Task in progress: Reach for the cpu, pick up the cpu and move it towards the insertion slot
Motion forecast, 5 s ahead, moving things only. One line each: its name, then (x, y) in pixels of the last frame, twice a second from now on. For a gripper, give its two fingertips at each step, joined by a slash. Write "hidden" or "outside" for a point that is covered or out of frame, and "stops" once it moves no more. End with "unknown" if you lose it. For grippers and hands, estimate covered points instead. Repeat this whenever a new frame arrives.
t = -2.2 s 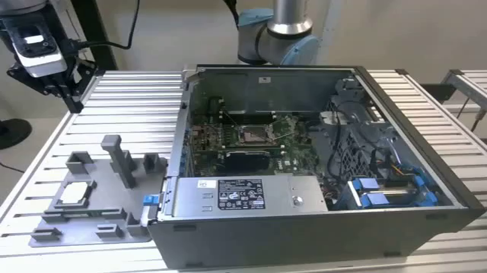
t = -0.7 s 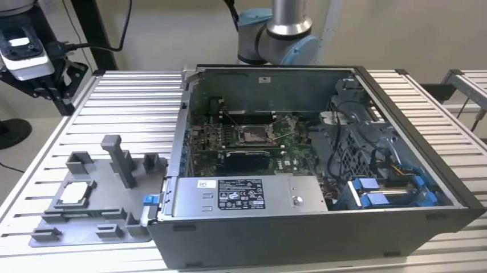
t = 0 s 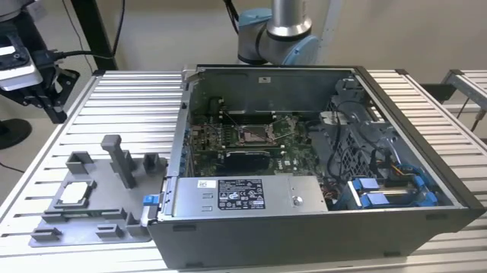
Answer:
gripper: (58, 119)/(58, 119) (53, 123)/(53, 123) (53, 123)/(53, 123) (76, 117)/(21, 118) (76, 117)/(21, 118) (76, 117)/(21, 118) (76, 117)/(21, 118) (74, 119)/(19, 120) (75, 123)/(21, 124) (76, 127)/(23, 128) (78, 130)/(25, 131)

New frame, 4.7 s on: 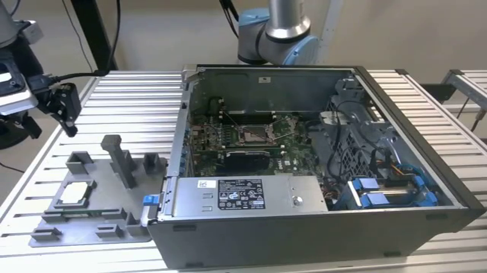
gripper: (77, 128)/(24, 129) (78, 132)/(26, 133) (80, 135)/(29, 136) (82, 138)/(31, 140) (84, 142)/(34, 143) (85, 145)/(36, 147) (86, 149)/(38, 151) (87, 153)/(39, 155) (87, 159)/(39, 161) (86, 167)/(38, 169) (87, 173)/(38, 175)

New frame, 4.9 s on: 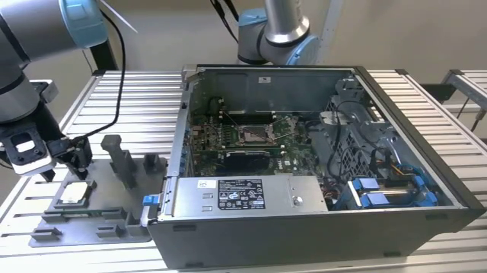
gripper: (86, 172)/(38, 174) (87, 175)/(39, 177) (87, 178)/(40, 180) (88, 181)/(41, 183) (89, 184)/(42, 186) (89, 186)/(43, 189) (90, 188)/(44, 190) (90, 189)/(45, 191) (90, 189)/(45, 191) (71, 193)/(71, 193) (71, 193)/(71, 193)

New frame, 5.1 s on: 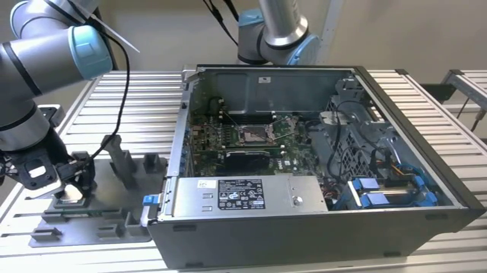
silver square CPU: (73, 193) (69, 189) (65, 185) (61, 180) (59, 178) (58, 176) (57, 176) stops
gripper: (71, 193)/(71, 193) (68, 190)/(68, 190) (65, 185)/(65, 185) (62, 181)/(62, 181) (60, 179)/(60, 179) (59, 177)/(59, 177) stops

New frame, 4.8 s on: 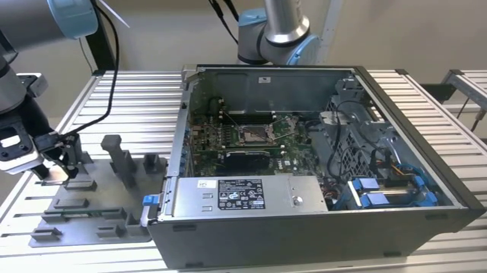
silver square CPU: (55, 174) (55, 174) (54, 173) (54, 172) (52, 169) (49, 166) (46, 162) (42, 158) (39, 154) (36, 149) (32, 146)
gripper: (57, 174)/(57, 174) (57, 174)/(57, 174) (56, 174)/(56, 174) (56, 173)/(56, 173) (54, 171)/(54, 171) (51, 167)/(51, 167) (48, 162)/(48, 162) (45, 157)/(45, 157) (41, 152)/(41, 152) (38, 149)/(38, 149) (36, 146)/(36, 146)

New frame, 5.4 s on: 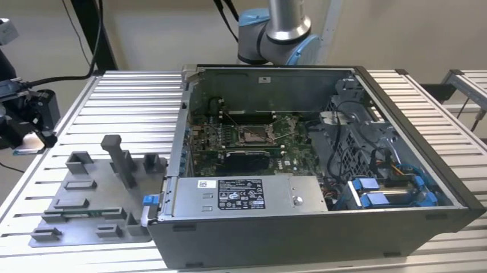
silver square CPU: (30, 143) (30, 143) (30, 143) (28, 141) (26, 138) (22, 134) (18, 129) (14, 124) (11, 119) (8, 116) (7, 114)
gripper: (35, 144)/(35, 144) (34, 143)/(34, 143) (34, 143)/(34, 143) (34, 142)/(34, 142) (31, 139)/(31, 139) (28, 134)/(28, 134) (24, 129)/(24, 129) (20, 124)/(20, 124) (17, 119)/(17, 119) (14, 115)/(14, 115) (13, 114)/(13, 114)

